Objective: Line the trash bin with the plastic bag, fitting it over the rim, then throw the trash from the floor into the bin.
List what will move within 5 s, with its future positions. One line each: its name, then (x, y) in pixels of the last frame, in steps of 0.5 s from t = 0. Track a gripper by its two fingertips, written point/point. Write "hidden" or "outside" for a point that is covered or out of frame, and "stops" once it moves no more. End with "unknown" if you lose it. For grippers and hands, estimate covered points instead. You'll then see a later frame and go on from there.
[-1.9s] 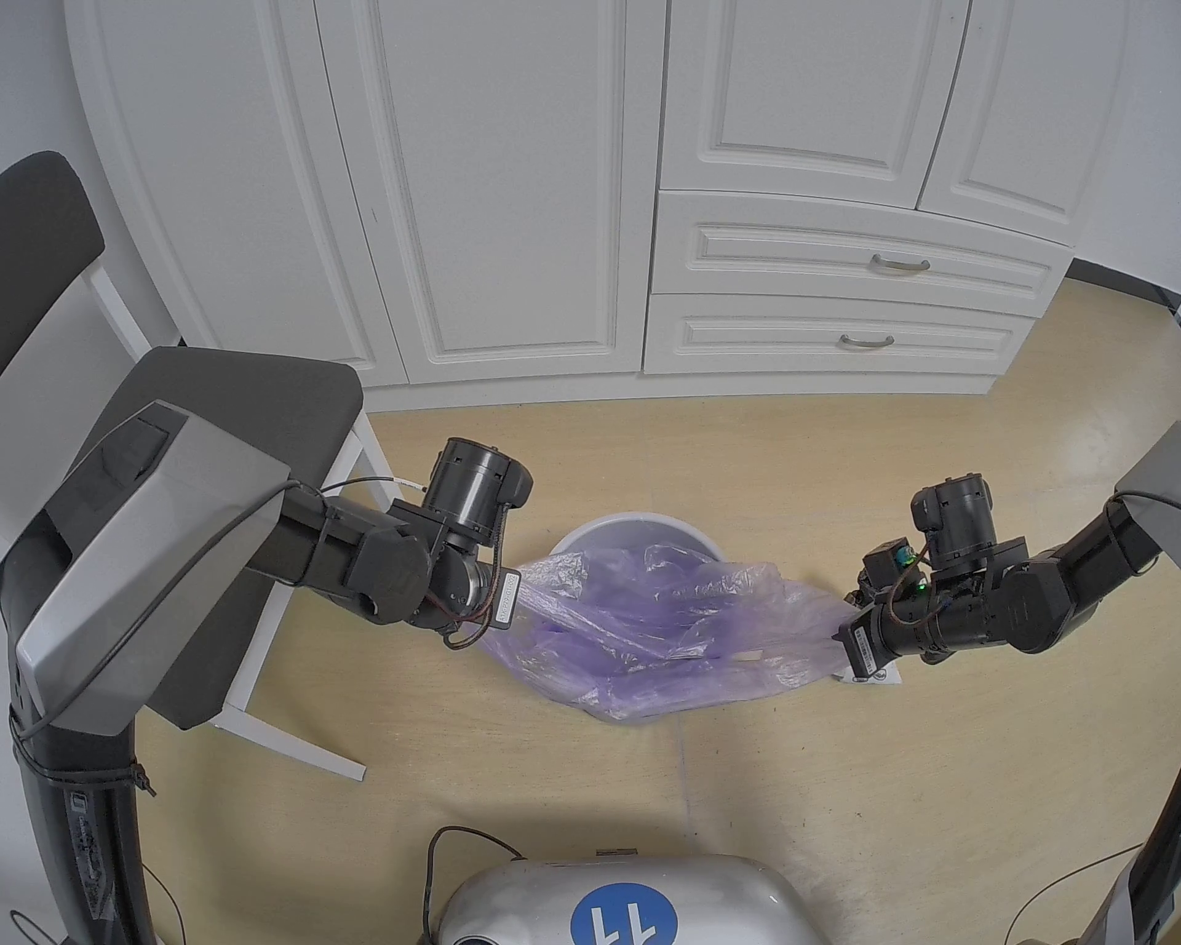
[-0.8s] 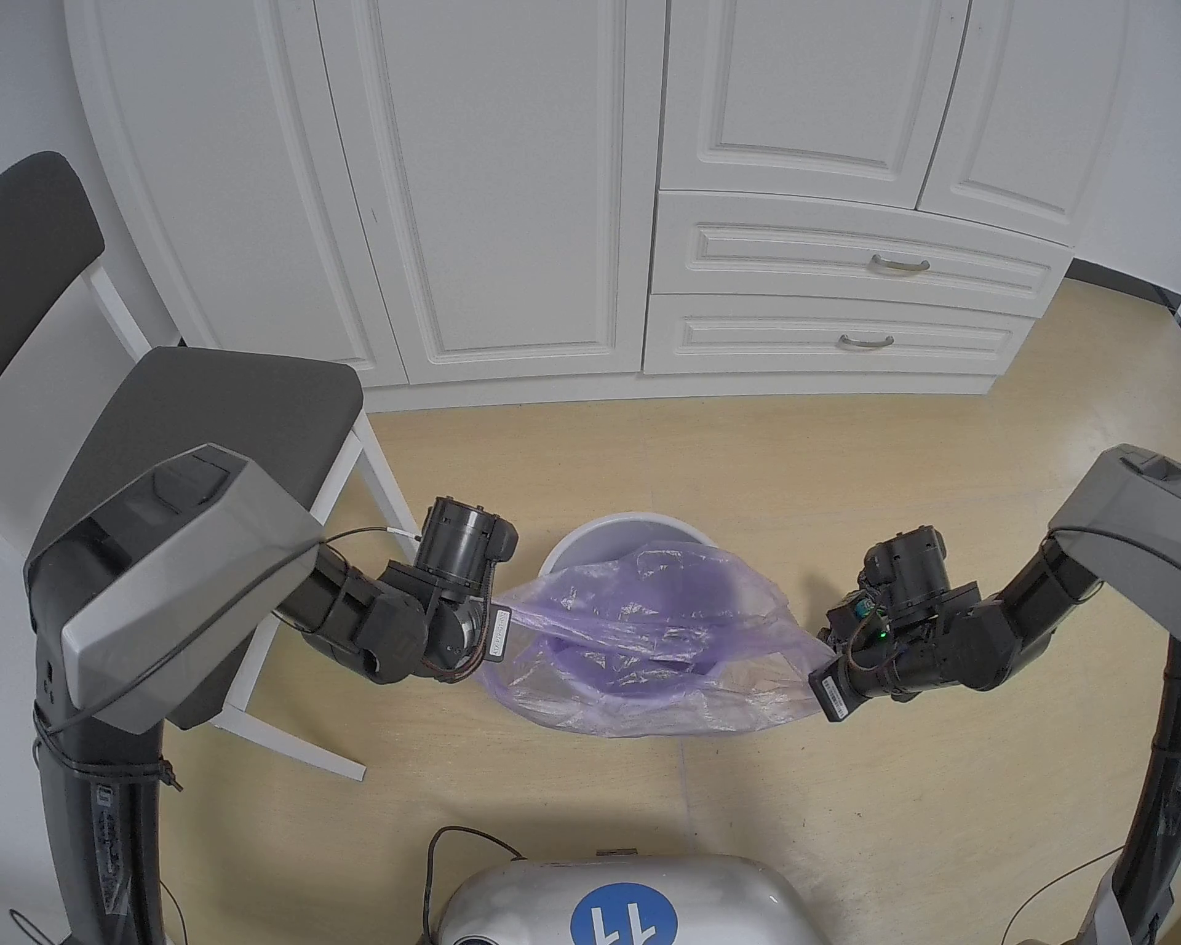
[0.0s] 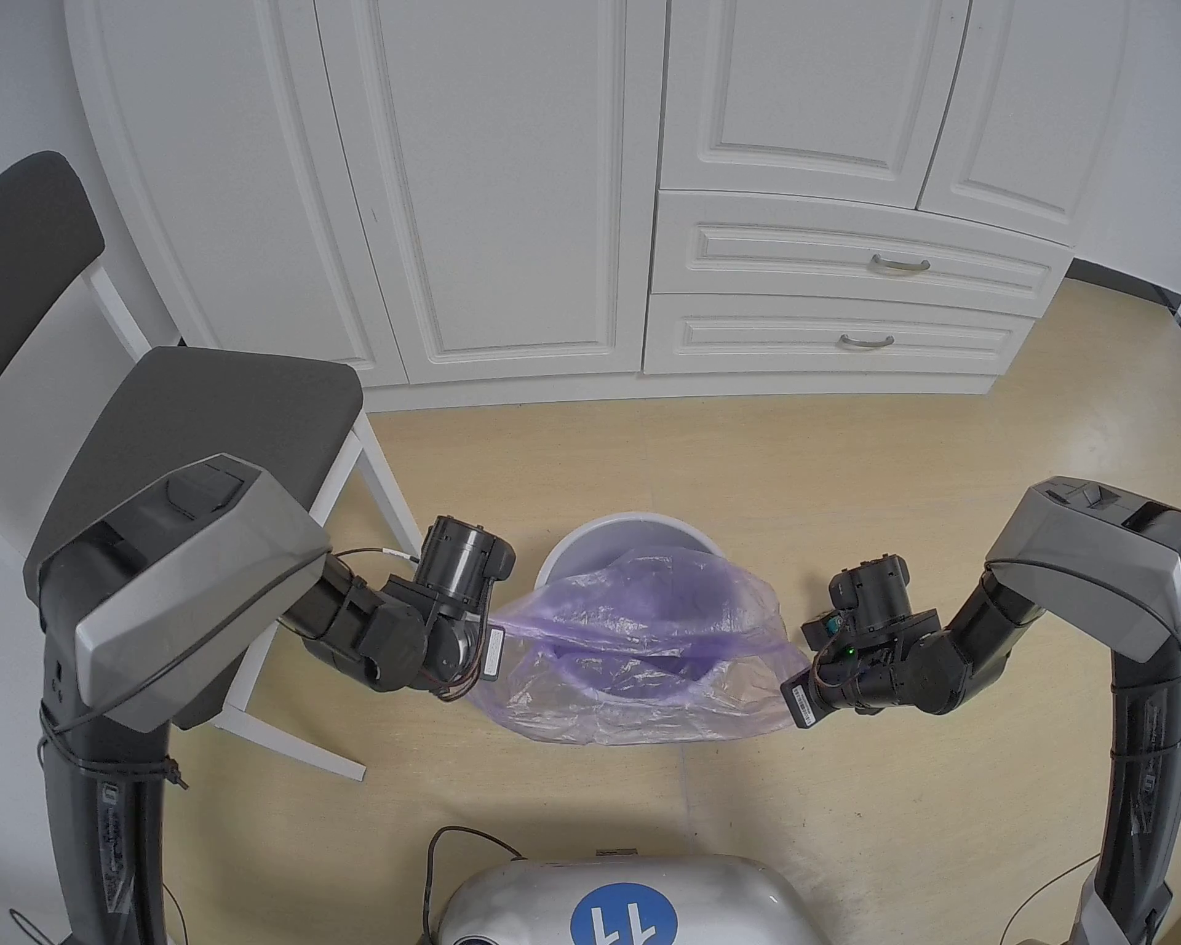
robot's left gripper: (451, 645)/(456, 646) (442, 672)/(447, 674) (468, 607)/(473, 607) (470, 602)/(475, 602) (470, 610)/(475, 610) (440, 618)/(445, 618) (439, 617)/(443, 616) (454, 611)/(459, 611) (415, 604)/(483, 600) (410, 584)/(511, 579) (403, 573)/(504, 562)
robot's right gripper: (791, 684)/(795, 682) (804, 711)/(807, 708) (795, 687)/(798, 684) (785, 698)/(844, 651) (774, 699)/(809, 651) (829, 688)/(836, 648) (834, 671)/(842, 626) (789, 606)/(842, 542) (748, 668)/(813, 588) (803, 681)/(873, 620) (838, 657)/(912, 625)

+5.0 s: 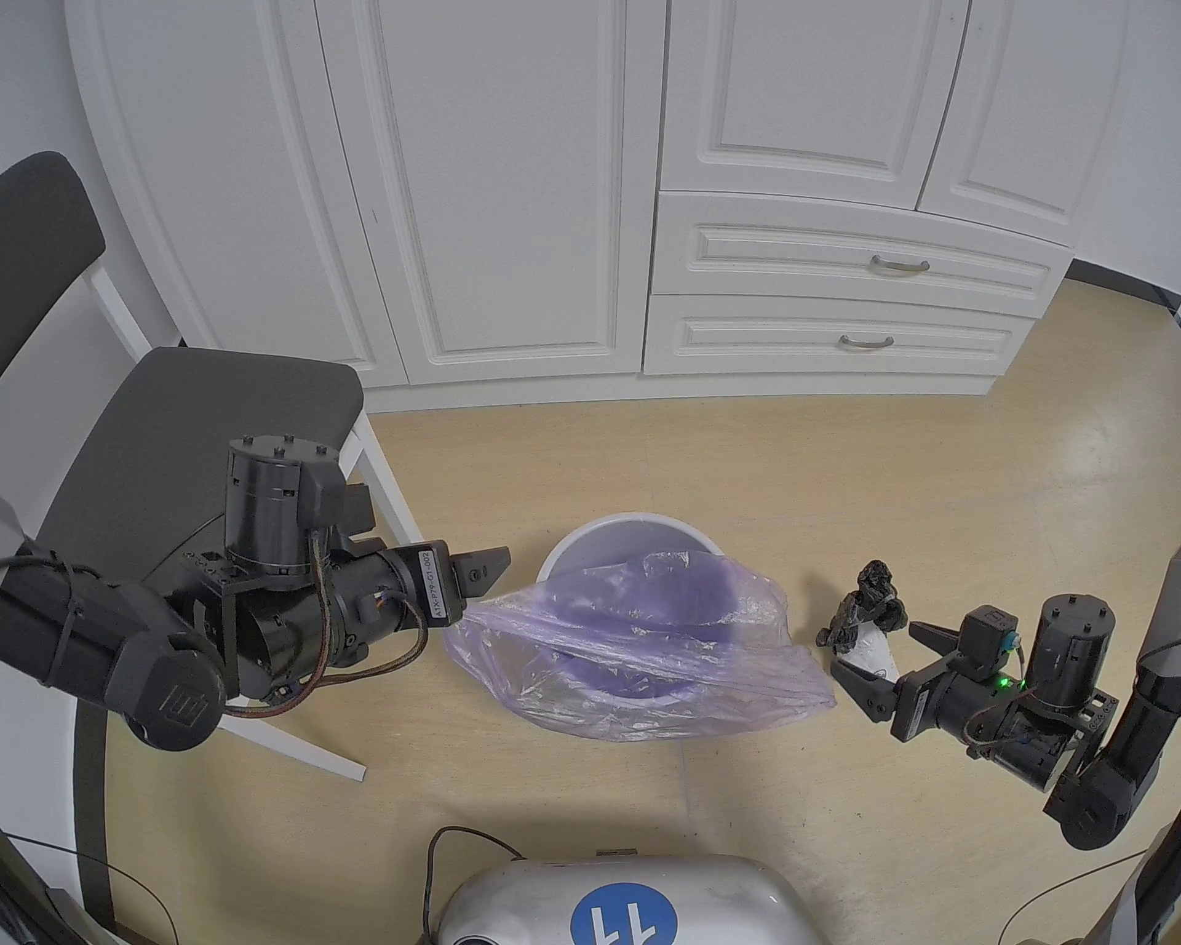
purple plastic bag: (637, 648) (637, 648) (637, 648) (637, 648) (637, 648) (637, 648) (637, 648) (632, 648) (614, 656) (599, 646) (617, 618)
robot's left gripper: (402, 573)/(503, 562) (375, 557)/(480, 546) (331, 506)/(438, 495) (302, 480)/(406, 464) (279, 450)/(383, 431) (279, 453)/(383, 437) (285, 460)/(390, 446) (283, 459)/(386, 444) (283, 460)/(387, 445) stops
robot's right gripper: (837, 662)/(911, 628) (822, 710)/(907, 651) (807, 741)/(889, 672) (808, 767)/(887, 695) (768, 756)/(846, 676) (690, 688)/(749, 607) (690, 689)/(747, 617) (696, 649)/(712, 632) (677, 676)/(680, 673) (646, 627)/(650, 626) (701, 523)/(704, 524)

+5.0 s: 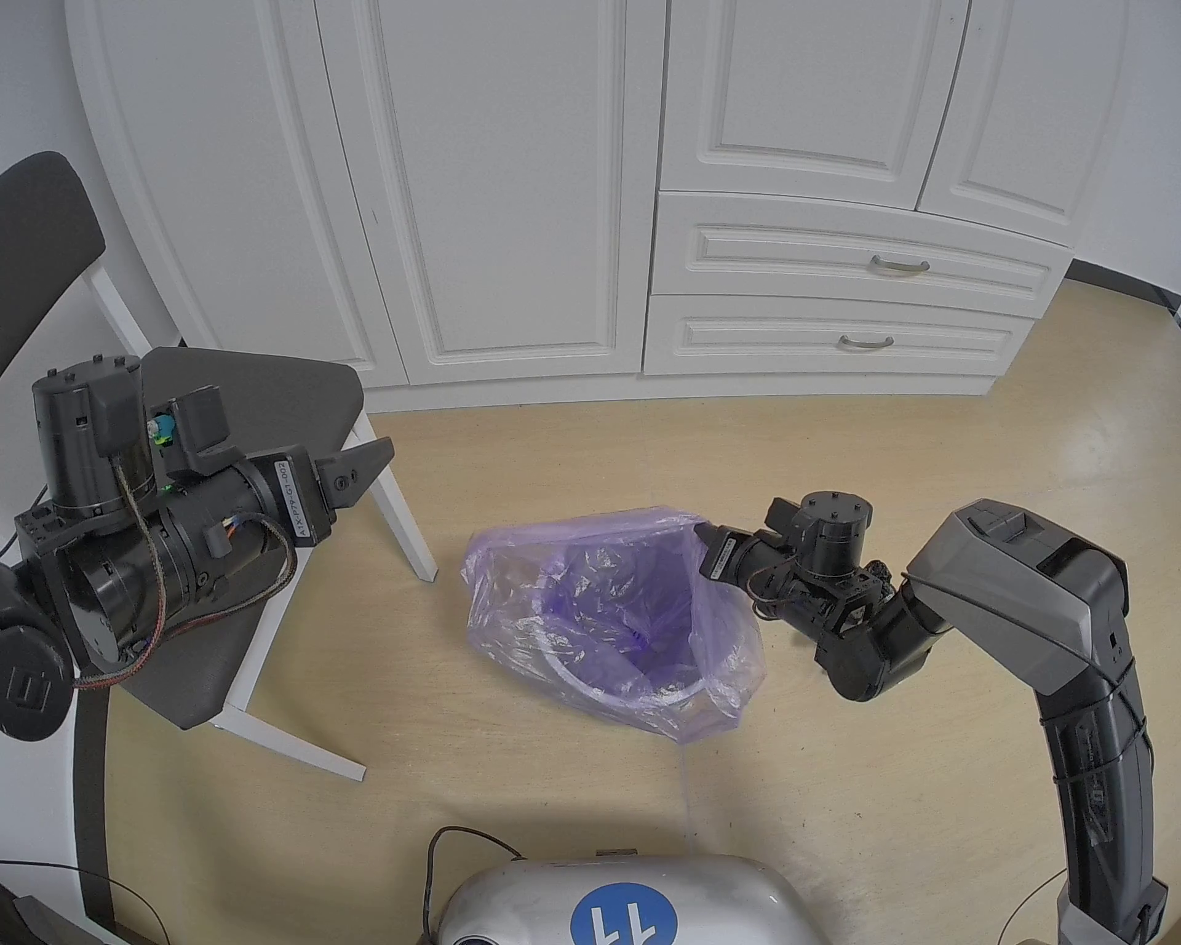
purple plastic bag: (616, 618) (629, 607) (619, 612) (608, 617) (599, 623) (596, 624) (596, 625) (601, 621) (608, 616) (620, 606) (633, 597)
robot's left gripper: (286, 469)/(387, 453) (290, 475)/(392, 461) (289, 472)/(390, 459) (286, 470)/(387, 455) (295, 479)/(396, 467) (300, 485)/(401, 473) (297, 471)/(399, 461) (282, 465)/(382, 452) (274, 472)/(375, 465) stops
robot's right gripper: (699, 527)/(702, 528) (728, 499)/(731, 500) (651, 481)/(654, 482) (607, 517)/(610, 518) (613, 554)/(615, 555) (613, 566)/(616, 566) (612, 573)/(615, 573) (621, 554)/(624, 555) (656, 511)/(659, 511) (682, 482)/(686, 483) (720, 455)/(723, 455)

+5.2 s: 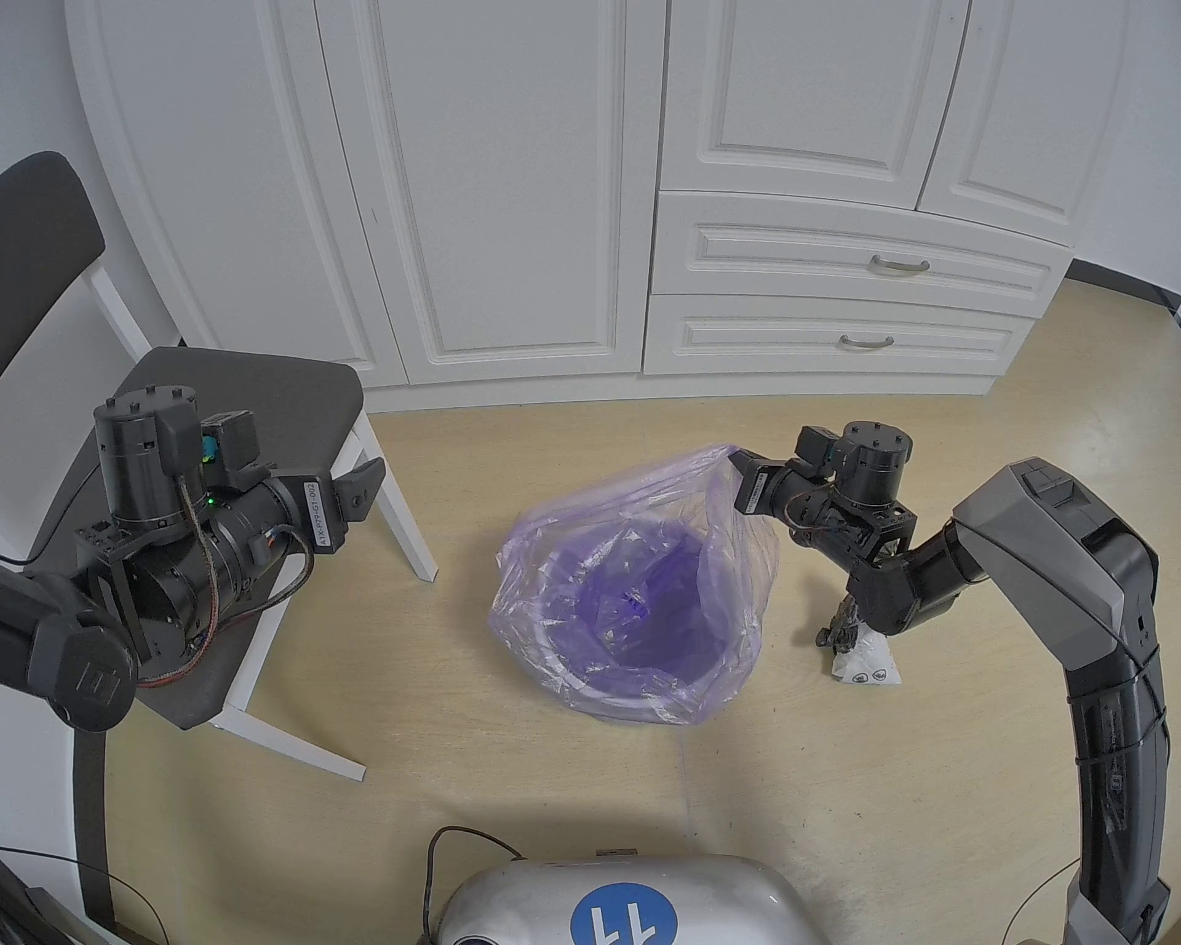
purple plastic bag: (638, 594) (646, 598) (645, 604) (642, 608) (639, 612) (635, 615) (632, 611) (629, 608) (626, 606) (622, 611) (618, 611)
robot's left gripper: (277, 475)/(378, 472) (272, 472)/(374, 470) (276, 470)/(377, 467) (279, 474)/(381, 472) (285, 481)/(387, 481) (301, 487)/(403, 489) (311, 496)/(414, 502) (364, 540)/(470, 557) (446, 523)/(540, 541) (467, 550)/(550, 567) (424, 527)/(503, 532)
robot's right gripper: (732, 453)/(736, 453) (757, 475)/(760, 475) (761, 496)/(764, 495) (747, 511)/(750, 511) (737, 524)/(740, 524) (733, 534)/(736, 534) (730, 532)/(743, 531) (703, 524)/(760, 524) (696, 502)/(752, 515) (691, 509)/(747, 525) (694, 514)/(749, 530)

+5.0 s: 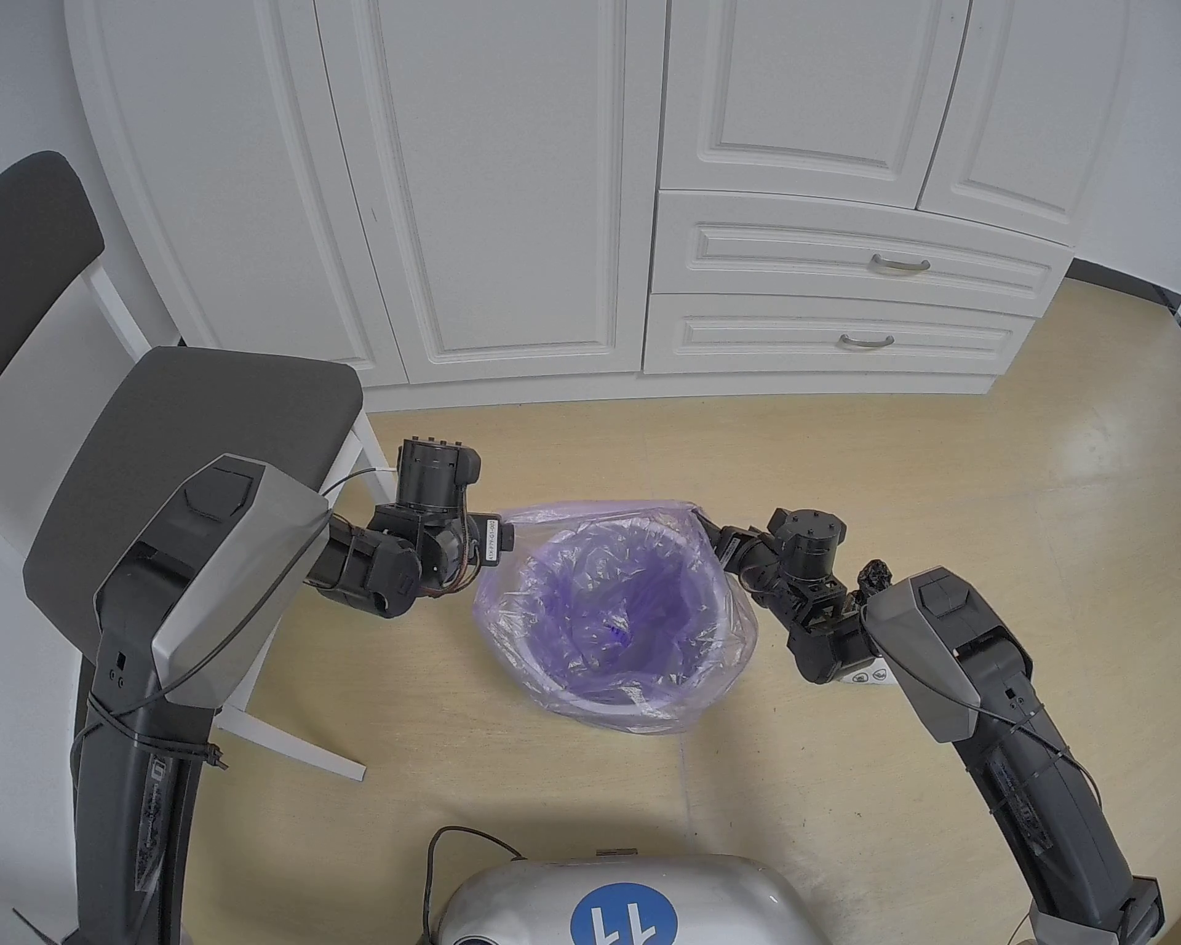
robot's left gripper: (424, 527)/(503, 532) (430, 536)/(505, 536) (424, 580)/(497, 579) (412, 594)/(484, 594) (401, 583)/(478, 583) (366, 547)/(452, 548) (341, 545)/(433, 548) (348, 535)/(449, 541) (345, 527)/(447, 534) (367, 556)/(466, 565) (382, 562)/(482, 572)
robot's right gripper: (694, 514)/(749, 530) (703, 517)/(757, 533) (717, 547)/(774, 556) (706, 581)/(764, 586) (737, 577)/(790, 579) (775, 565)/(825, 570) (793, 583)/(841, 584) (791, 599)/(839, 596) (803, 586)/(850, 584) (760, 616)/(808, 610) (713, 632)/(766, 630)

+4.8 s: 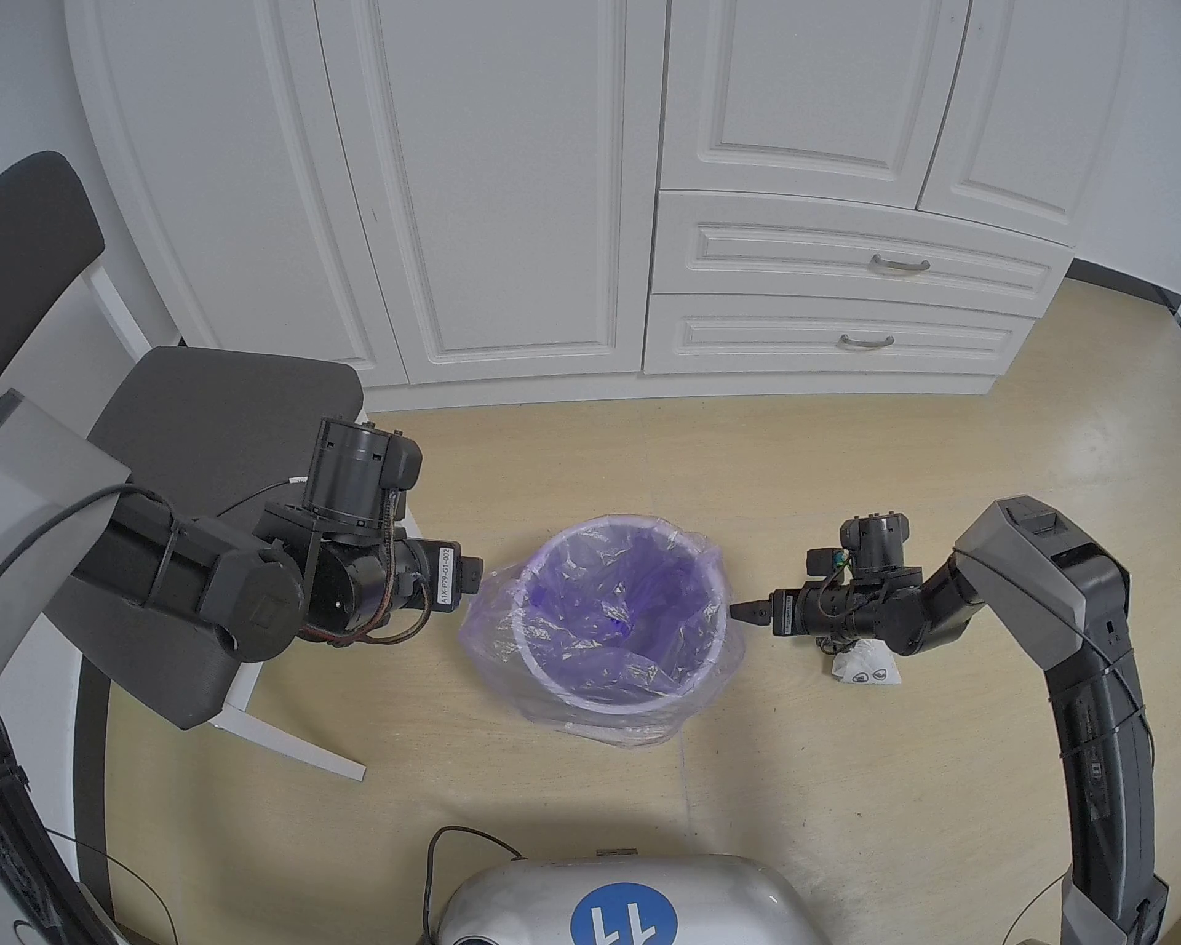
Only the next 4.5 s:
robot's left gripper: (376, 561)/(475, 572) (390, 551)/(491, 561) (389, 545)/(491, 555) (382, 541)/(487, 552) (381, 538)/(491, 550) (368, 569)/(475, 583) (385, 608)/(482, 625) (395, 608)/(486, 621) (410, 566)/(504, 586) (436, 558)/(529, 581)
robot's right gripper: (726, 612)/(777, 609) (707, 634)/(761, 634) (703, 667)/(757, 666) (717, 651)/(772, 651) (743, 598)/(791, 618) (770, 561)/(809, 591) stops

